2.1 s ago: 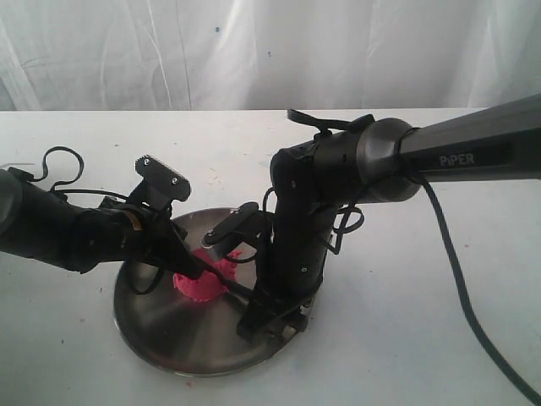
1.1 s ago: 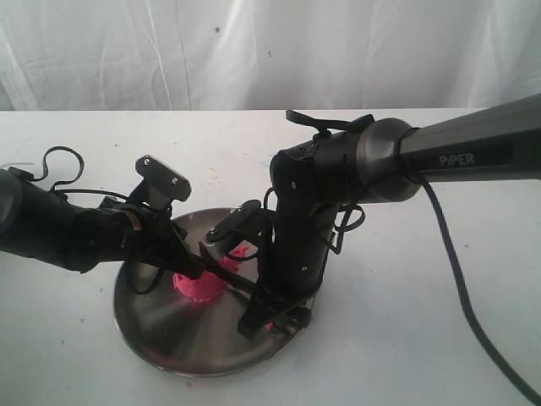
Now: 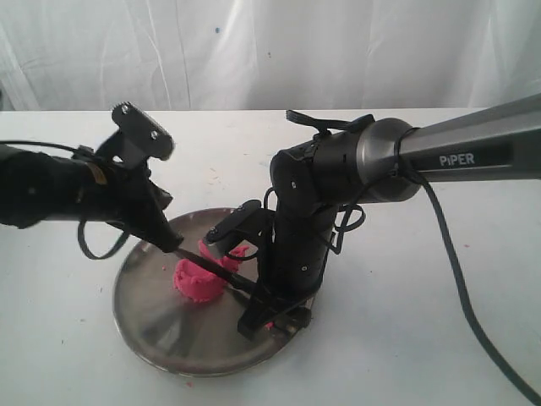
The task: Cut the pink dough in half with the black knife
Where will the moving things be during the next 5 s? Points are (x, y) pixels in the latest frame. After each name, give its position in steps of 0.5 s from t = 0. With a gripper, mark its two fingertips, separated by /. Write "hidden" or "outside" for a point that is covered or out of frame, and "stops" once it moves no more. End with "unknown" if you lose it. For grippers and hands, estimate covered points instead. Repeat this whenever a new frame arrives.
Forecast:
black knife: (242, 284) (242, 284) (258, 271) (242, 298) (230, 267) (290, 230) (287, 254) (265, 250) (256, 270) (254, 274) (254, 274)
pink dough half: (200, 282) (200, 282) (202, 284) (199, 291) (184, 311) stops
pink dough half: (223, 255) (223, 255) (241, 244) (243, 245) (245, 247) (245, 247) (241, 250) (226, 261) stops
round metal plate: (215, 292) (215, 292) (219, 293) (223, 295) stops
robot's left gripper: (167, 201)/(169, 203) (62, 217)/(65, 219) outside outside outside (9, 272)/(13, 274) (12, 268)/(15, 269) (12, 267)/(16, 268) (12, 267)/(16, 268) (12, 267)/(16, 268) outside/(2, 285)
robot's right gripper: (279, 327)/(287, 316) (279, 327)/(287, 316) (291, 316)/(301, 306) (283, 346)/(292, 334) (263, 315)/(272, 304) (311, 274)/(323, 268) (308, 310)/(319, 303) (284, 287)/(295, 280) (285, 299)/(298, 291) (317, 284)/(328, 273) outside

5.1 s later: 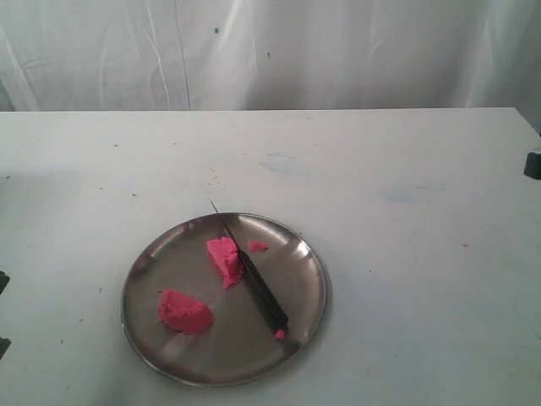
robot's left gripper: outside/(1, 286) outside/(1, 286) outside/(1, 286) outside/(1, 285) outside/(1, 285) outside outside outside outside stops

